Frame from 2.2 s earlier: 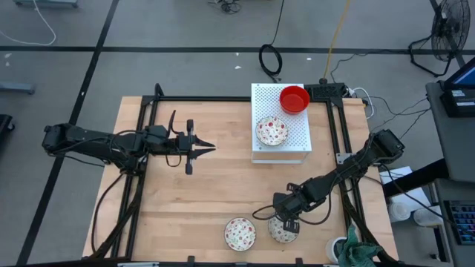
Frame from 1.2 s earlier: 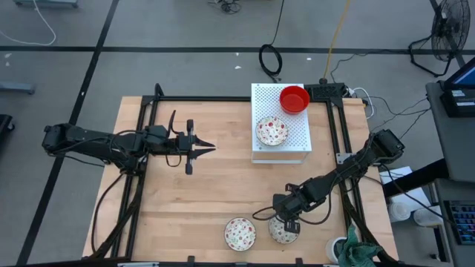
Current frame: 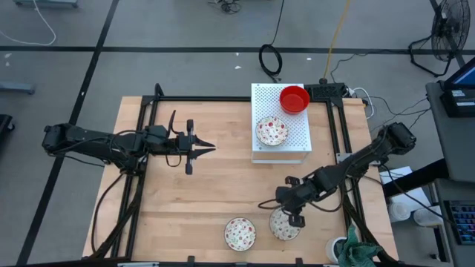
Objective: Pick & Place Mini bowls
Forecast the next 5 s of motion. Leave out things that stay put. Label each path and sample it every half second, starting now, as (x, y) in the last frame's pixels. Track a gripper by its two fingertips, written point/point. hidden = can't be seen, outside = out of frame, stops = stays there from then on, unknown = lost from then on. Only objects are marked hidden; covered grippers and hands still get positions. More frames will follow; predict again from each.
floral mini bowl: (285, 224) (284, 217) (283, 210) (283, 203) (283, 193) (279, 175) (272, 152) (263, 126) (256, 98) (260, 87) (266, 94)
robot's right gripper: (283, 210)/(283, 209) (280, 202)/(280, 202) (279, 196)/(279, 195) (280, 191)/(280, 190) (280, 179)/(280, 179) (278, 161)/(278, 161) (272, 142)/(272, 142) (266, 114)/(266, 114) (257, 88)/(257, 88) (267, 69)/(267, 69) (278, 82)/(279, 82)

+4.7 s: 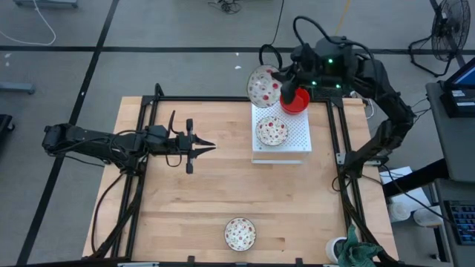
floral mini bowl: (264, 86) (267, 99) (270, 113) (272, 122) (272, 125) (272, 128) stops
robot's left gripper: (216, 145)/(216, 148) (216, 145)/(216, 148) (216, 145)/(216, 148) (216, 145)/(216, 148) (216, 145)/(216, 148) (216, 145)/(216, 148) (216, 145)/(216, 148) (216, 145)/(216, 148) (216, 145)/(216, 148) (216, 145)/(216, 148) (218, 167)/(217, 169)
robot's right gripper: (272, 75)/(272, 74) (280, 90)/(281, 90) (278, 110)/(279, 109) (280, 115)/(281, 115) (280, 120)/(281, 120) (279, 120)/(279, 120) (278, 122)/(279, 121) (276, 119)/(279, 116) (273, 113)/(276, 110) (280, 113)/(282, 109) (284, 162)/(282, 156)

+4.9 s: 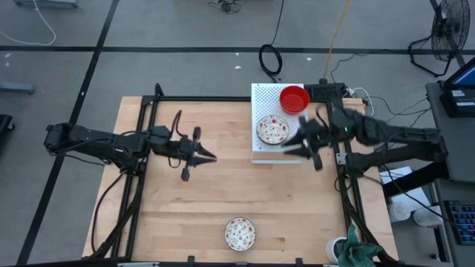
robot's left gripper: (217, 157)/(217, 160) (214, 225)/(211, 227) (239, 226)/(239, 233) (225, 232)/(229, 238) (224, 229)/(228, 234) (221, 227)/(225, 232) (221, 227)/(226, 232) (223, 228)/(227, 233) (220, 226)/(225, 230) (226, 229)/(230, 234) (229, 230)/(229, 231)
robot's right gripper: (283, 151)/(282, 145) (295, 189)/(291, 183) (298, 191)/(294, 185) stops

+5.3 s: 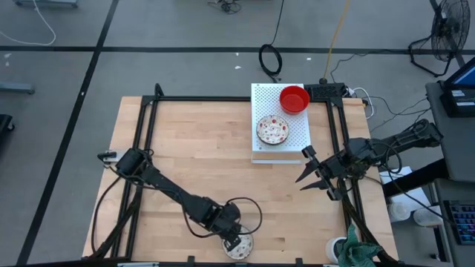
floral mini bowl: (237, 243) (243, 230) (251, 212) (266, 201) (266, 163) (265, 126) (261, 107) (261, 106) (264, 115) (267, 121) (269, 126)
robot's left gripper: (229, 229)/(230, 230) (237, 214)/(237, 215) (245, 199)/(245, 200) (259, 185)/(259, 185) (263, 152)/(263, 153) (253, 112)/(253, 113) (247, 96)/(247, 97) (248, 96)/(248, 97) (255, 109)/(255, 109) (255, 115)/(255, 115) (257, 119)/(258, 120)
robot's right gripper: (301, 189)/(297, 183) (301, 189)/(297, 183) (303, 189)/(299, 182) (306, 173)/(304, 167) stops

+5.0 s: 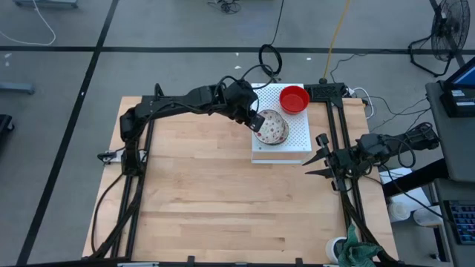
robot's left gripper: (257, 119)/(258, 120) (258, 119)/(259, 120) (260, 118)/(261, 118) (260, 117)/(261, 118) (258, 115)/(264, 119) (263, 109)/(269, 114) (254, 100)/(258, 105) (227, 95)/(227, 101) (212, 107)/(208, 113) (207, 119)/(199, 127) (213, 102)/(210, 111)

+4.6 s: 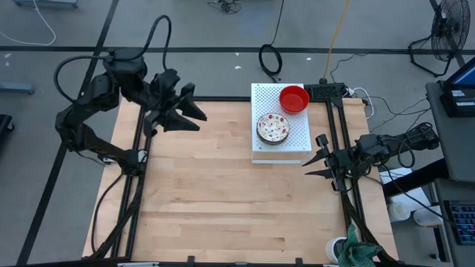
robot's left gripper: (208, 118)/(200, 127) (214, 98)/(211, 108) (214, 96)/(212, 106) (205, 101)/(204, 112) (207, 112)/(205, 125) (207, 128)/(205, 140) (188, 133)/(187, 144) (177, 133)/(176, 143) (177, 138)/(176, 148) (180, 142)/(178, 152) (183, 147)/(181, 157)

